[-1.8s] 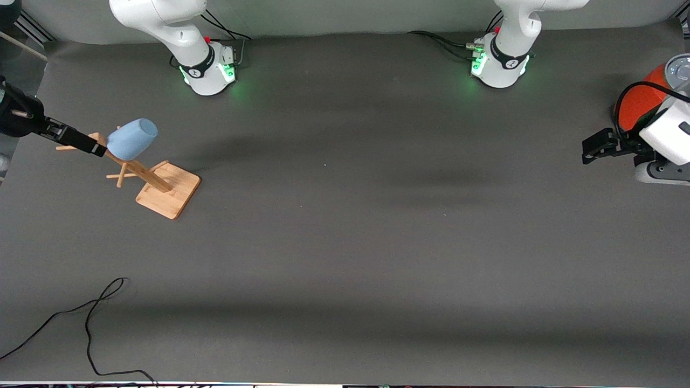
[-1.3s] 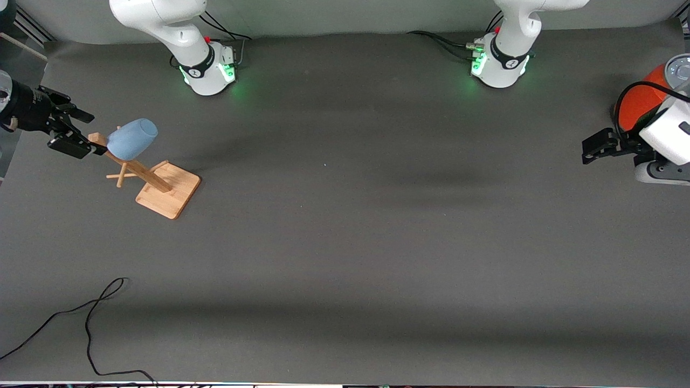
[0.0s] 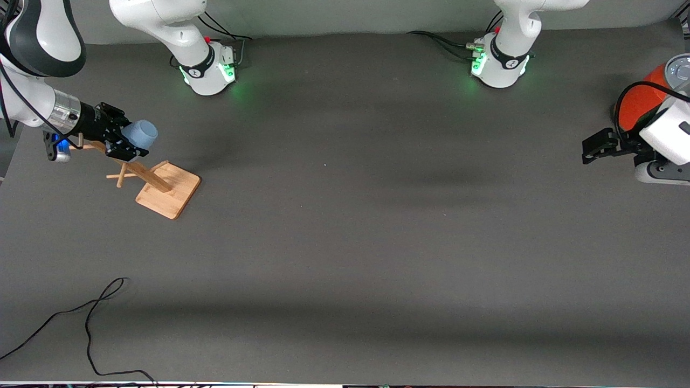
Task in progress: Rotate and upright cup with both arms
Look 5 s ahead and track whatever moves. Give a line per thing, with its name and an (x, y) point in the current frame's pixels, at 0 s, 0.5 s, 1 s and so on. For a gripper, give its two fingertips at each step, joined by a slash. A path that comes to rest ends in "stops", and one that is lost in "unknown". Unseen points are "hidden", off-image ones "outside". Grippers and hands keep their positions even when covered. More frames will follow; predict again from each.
light blue cup: (133, 139) (134, 135) (147, 127) (227, 136) (306, 147) (346, 164) (358, 164) (371, 165) (378, 165) stops
robot's left gripper: (586, 160)/(634, 162) (586, 159)/(635, 162) (588, 159)/(636, 162) (587, 159)/(636, 162) (587, 159)/(635, 162) (588, 160)/(636, 163) (588, 162)/(637, 164) (588, 162)/(637, 164) (588, 161)/(636, 164) (526, 143)/(571, 137) (426, 124)/(465, 110)
robot's right gripper: (139, 130)/(146, 153) (141, 127)/(146, 149) (155, 118)/(158, 142) (234, 127)/(236, 151) (312, 140)/(315, 162) (348, 158)/(350, 179) (360, 150)/(367, 172) (354, 151)/(365, 175) (309, 148)/(330, 172) (200, 184)/(226, 207) (83, 169)/(115, 183)

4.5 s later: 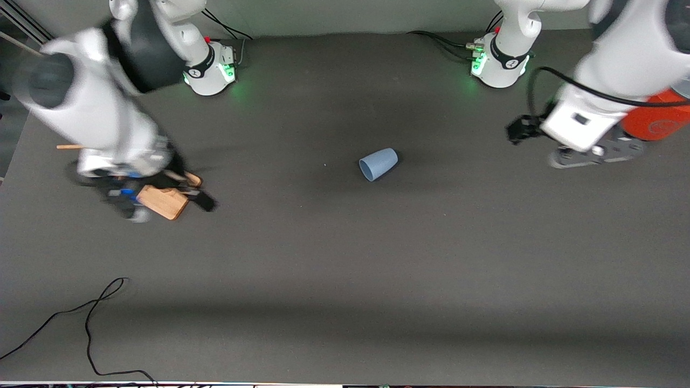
robot's left gripper: (516, 140)/(560, 134) (419, 125)/(457, 110) (372, 157)/(400, 139) (363, 174)/(386, 156) (367, 170)/(388, 154) (373, 166)/(388, 155) (381, 160)/(383, 158) (381, 165)/(383, 164) (383, 172)/(385, 170) (389, 179)/(392, 178) (379, 174)/(382, 174)
robot's right gripper: (186, 185)/(212, 207) (80, 168)/(112, 182) (64, 171)/(98, 180) (66, 171)/(101, 179) (66, 170)/(101, 177) (58, 167)/(94, 173) stops

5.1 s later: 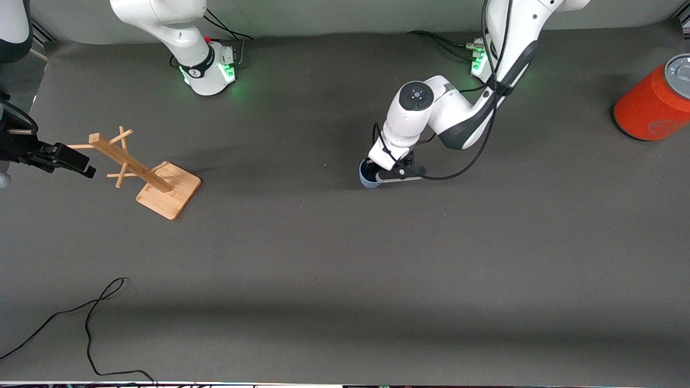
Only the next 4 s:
robot's left gripper: (381, 175)/(383, 175) (385, 182)/(387, 182) (381, 183)/(393, 182) (375, 178)/(404, 172) (428, 161)/(464, 155) (517, 152)/(558, 149) (573, 155)/(618, 154) (576, 159)/(622, 158) (577, 159)/(623, 158)
robot's right gripper: (56, 169)/(92, 174) (60, 173)/(96, 178) (60, 174)/(96, 178) (60, 175)/(97, 177) (62, 176)/(99, 178) (64, 180)/(103, 181) (62, 185)/(103, 186) stops

